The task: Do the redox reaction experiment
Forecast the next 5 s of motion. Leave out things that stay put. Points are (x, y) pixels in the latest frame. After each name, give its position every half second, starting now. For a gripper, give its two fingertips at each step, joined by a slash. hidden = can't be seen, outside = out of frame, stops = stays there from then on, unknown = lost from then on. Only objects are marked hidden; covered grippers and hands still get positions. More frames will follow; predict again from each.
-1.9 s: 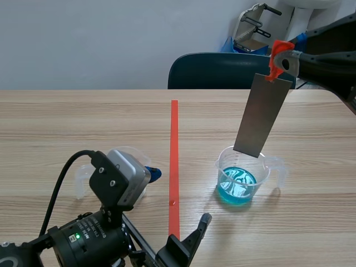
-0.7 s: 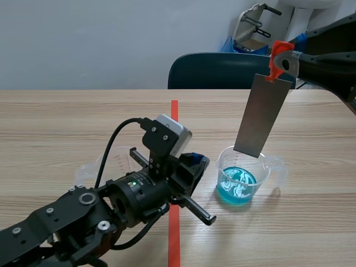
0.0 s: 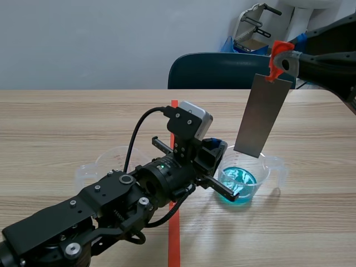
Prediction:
robot's left gripper: (223, 144)/(223, 144) (212, 147)/(212, 147) (169, 162)/(169, 162) (66, 216)/(66, 216) (16, 200)/(16, 200) outside/(27, 188) outside/(40, 194) stops

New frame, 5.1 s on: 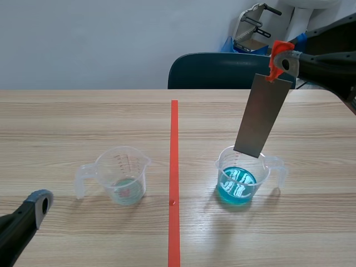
metal strip with red tape tab: (264, 107) (264, 107) (264, 107) (260, 112) (216, 96) (163, 103) (109, 109) (90, 112) (93, 112) (96, 113) (96, 113)
robot's right gripper: (285, 53)/(285, 52) (285, 53)/(285, 52) (285, 53)/(285, 52) (276, 60)/(276, 59) (224, 42)/(224, 41) (140, 37)/(140, 36) (78, 49)/(78, 48) (67, 55)/(67, 53) (70, 58)/(71, 56) stops

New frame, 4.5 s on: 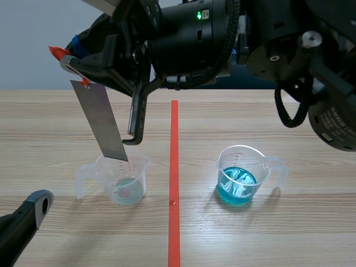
metal strip with red tape tab: (96, 113) (96, 113) (96, 112) (95, 112) (95, 112) (95, 112) (95, 112) (96, 114) (112, 127) (114, 156) (115, 157)
robot's right gripper: (70, 58)/(71, 56) (70, 58)/(71, 56) (70, 57)/(70, 56) (69, 57)/(70, 55) (69, 57)/(70, 55) (69, 57)/(70, 55) (69, 57)/(70, 55) (74, 60)/(74, 59) (94, 83)/(94, 82) (95, 122)/(95, 121) (97, 135)/(97, 134)

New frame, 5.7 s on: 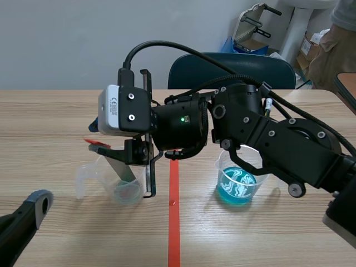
metal strip with red tape tab: (115, 162) (109, 179) (109, 179) (109, 179) (109, 179) (109, 179) (109, 179) (109, 179) (107, 186) stops
robot's left gripper: outside/(41, 192) outside/(41, 192) outside/(41, 192) outside/(41, 192) outside/(41, 192) outside/(41, 192) outside/(41, 192) outside/(41, 192) outside/(41, 192) outside/(47, 187) outside/(64, 140)
robot's right gripper: (93, 146)/(94, 124) (93, 170)/(95, 105) (93, 170)/(95, 105) (93, 170)/(95, 105) (93, 170)/(95, 105) (93, 170)/(95, 105) (93, 170)/(95, 105) (93, 170)/(95, 105) (93, 178)/(94, 113) (138, 208)/(144, 132) (243, 113)/(269, 74)

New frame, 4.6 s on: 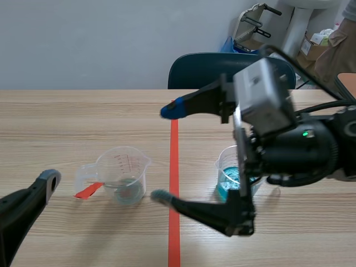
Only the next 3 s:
robot's left gripper: outside/(49, 172) outside/(66, 133) (20, 65)/(84, 102) (32, 73)/(91, 114) stops
robot's right gripper: (160, 187)/(169, 114) (252, 108)/(283, 72) (248, 138)/(289, 95) (249, 145)/(291, 103) stops

